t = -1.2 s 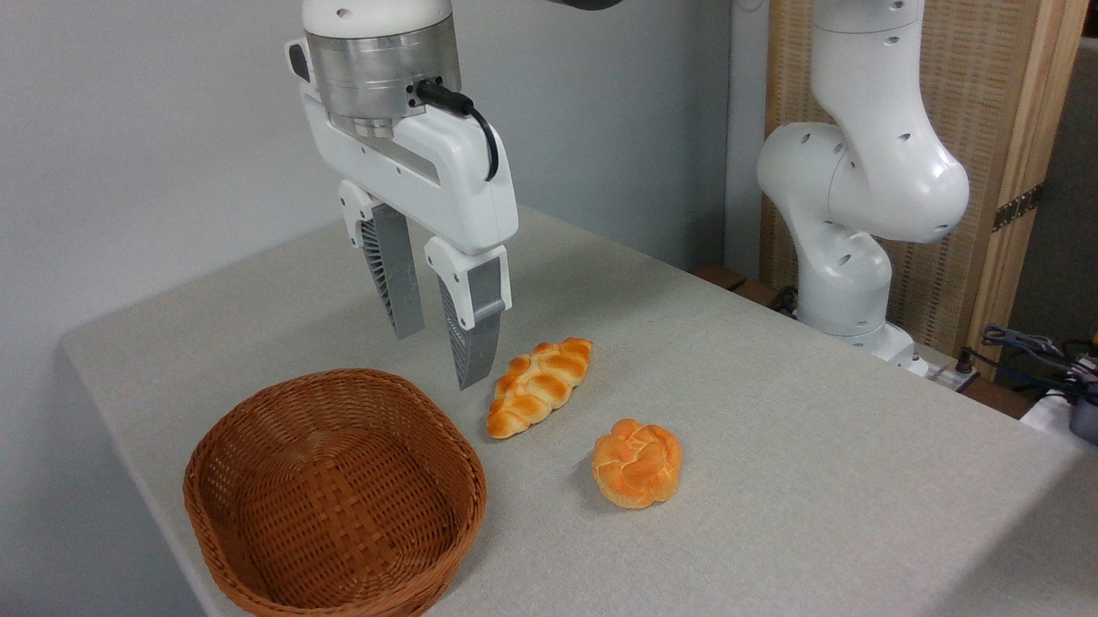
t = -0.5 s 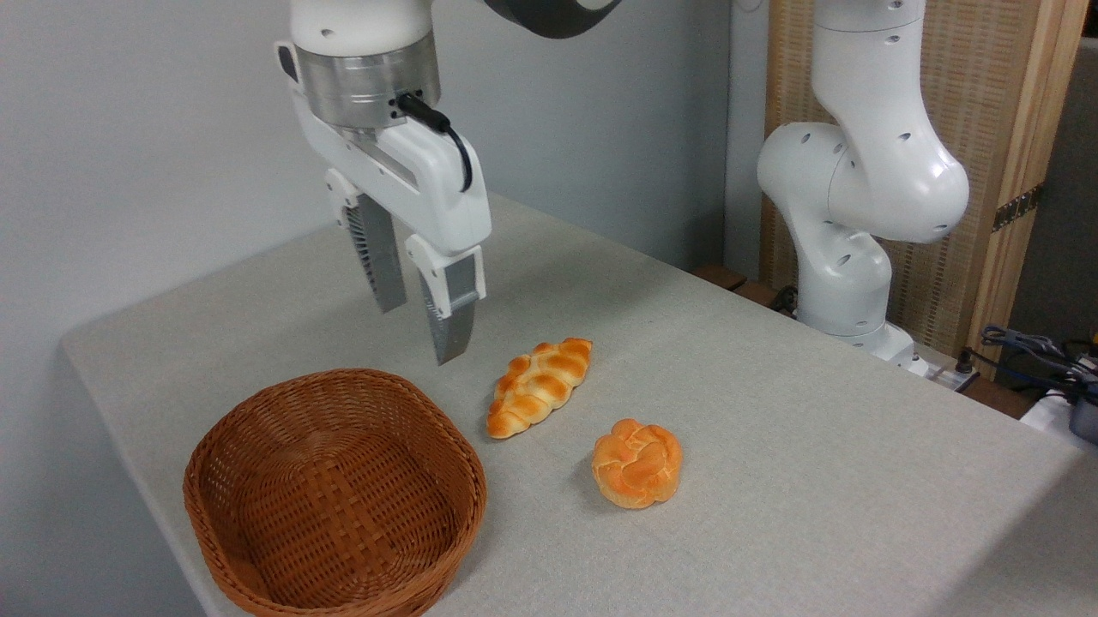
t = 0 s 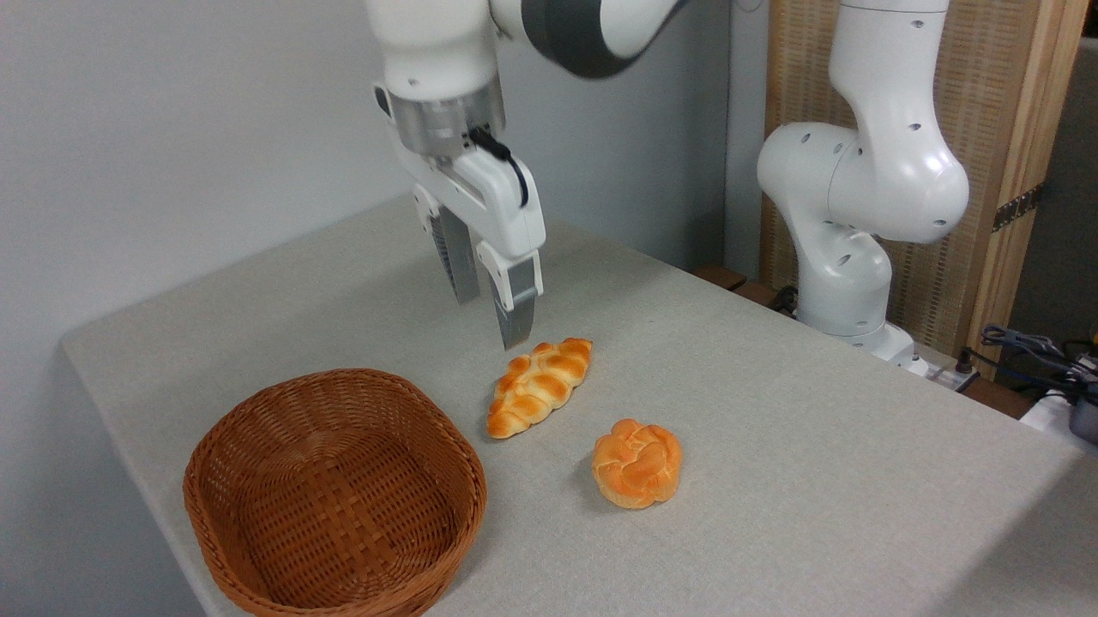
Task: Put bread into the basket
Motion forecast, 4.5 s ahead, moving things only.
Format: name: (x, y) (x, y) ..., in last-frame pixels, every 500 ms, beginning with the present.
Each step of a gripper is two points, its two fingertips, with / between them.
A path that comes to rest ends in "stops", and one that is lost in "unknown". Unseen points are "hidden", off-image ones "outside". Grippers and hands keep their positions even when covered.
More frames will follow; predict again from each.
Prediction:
braided bread loaf: (539, 386) (539, 386) (535, 380) (531, 378) (473, 355) (350, 384) (302, 425) (304, 470) (305, 485) (305, 485)
robot gripper: (468, 300)/(516, 344) (507, 343)/(544, 383) (519, 370)/(550, 409) (521, 378)/(541, 404) (466, 357)/(477, 374) (345, 386)/(354, 404) (299, 425)/(307, 444) (290, 410)/(314, 455) (342, 304)/(378, 351) (416, 275)/(472, 316)

